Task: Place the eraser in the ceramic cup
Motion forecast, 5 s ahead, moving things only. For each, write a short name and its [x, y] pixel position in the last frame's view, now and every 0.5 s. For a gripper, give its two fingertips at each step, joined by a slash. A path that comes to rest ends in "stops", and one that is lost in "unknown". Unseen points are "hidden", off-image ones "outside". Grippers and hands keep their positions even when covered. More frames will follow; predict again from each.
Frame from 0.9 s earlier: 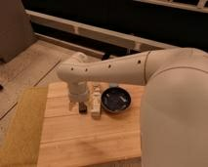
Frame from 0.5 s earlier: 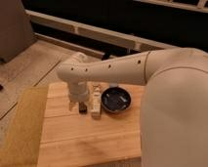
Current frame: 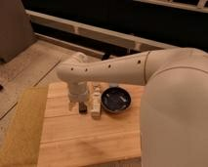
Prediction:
robot's right gripper: [72, 109]/[93, 107] [72, 109]/[93, 107] [72, 109]/[93, 107] [72, 106]/[92, 102] [63, 91]/[81, 83] [66, 91]/[82, 84] [66, 96]/[82, 90] [70, 99]/[85, 93] [73, 101]/[88, 96] [74, 102]/[89, 98] [77, 104]/[87, 100]

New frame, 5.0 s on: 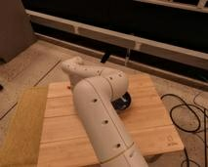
black eraser: hidden hidden hidden [87, 77] hidden hidden hidden [97, 67] [95, 67] [92, 69] [92, 70]
robot's right gripper: [77, 104]/[87, 100] [82, 96]/[83, 96] [87, 78]/[88, 78] [88, 77]/[89, 76] [94, 70]/[95, 69] [90, 60]/[91, 60] [94, 61]/[95, 61] [95, 62]/[96, 62] [92, 63]/[93, 62] [90, 65]/[91, 64] [89, 67]/[91, 65]

